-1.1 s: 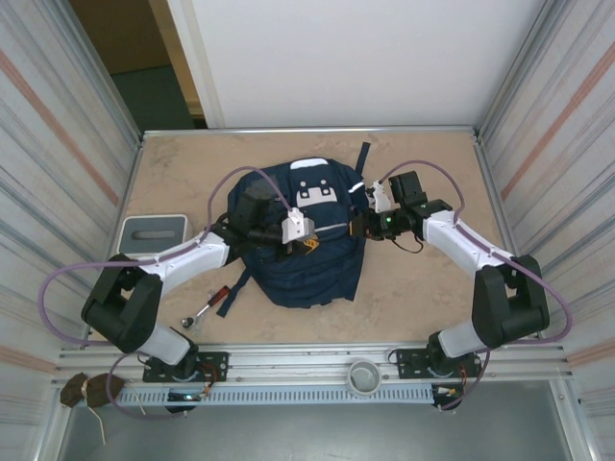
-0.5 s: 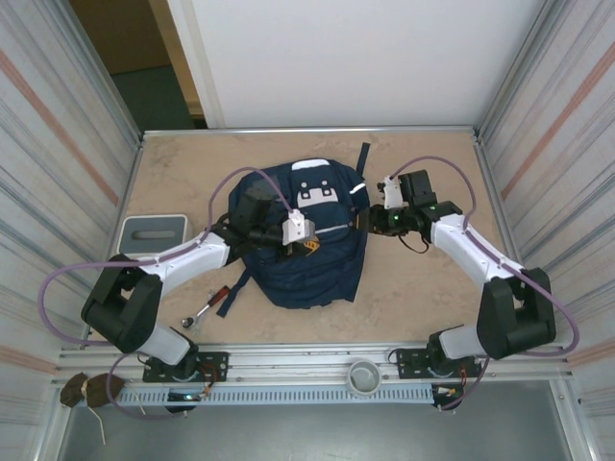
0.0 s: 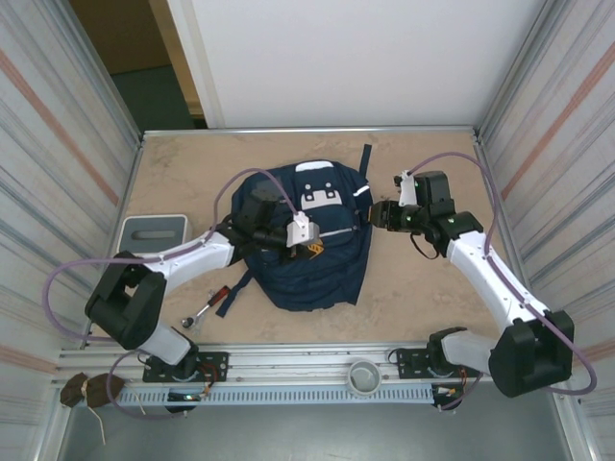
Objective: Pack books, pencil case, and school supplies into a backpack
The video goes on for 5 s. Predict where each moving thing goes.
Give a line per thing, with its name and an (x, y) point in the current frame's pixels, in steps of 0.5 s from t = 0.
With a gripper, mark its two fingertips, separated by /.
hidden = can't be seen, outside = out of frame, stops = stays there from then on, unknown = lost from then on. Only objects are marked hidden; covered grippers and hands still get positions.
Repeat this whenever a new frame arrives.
navy blue backpack: (307, 234) (314, 229) (322, 224) stops
left gripper: (321, 251)/(319, 246) (322, 245)/(320, 241) (323, 240)/(321, 236) (318, 234)/(309, 223) (306, 223)/(281, 194) (260, 212)/(215, 194) (230, 212)/(178, 207) (225, 219)/(174, 216) (228, 230)/(179, 230) (228, 219)/(179, 218) (224, 217)/(174, 217)
right gripper: (370, 217)/(370, 211) (374, 218)/(375, 212) (379, 219)/(380, 213) (374, 218)/(384, 210) (359, 214)/(393, 201) (360, 202)/(413, 188) (378, 200)/(437, 193) (401, 209)/(456, 212) (403, 226)/(454, 230) (401, 217)/(453, 220) (406, 217)/(458, 222)

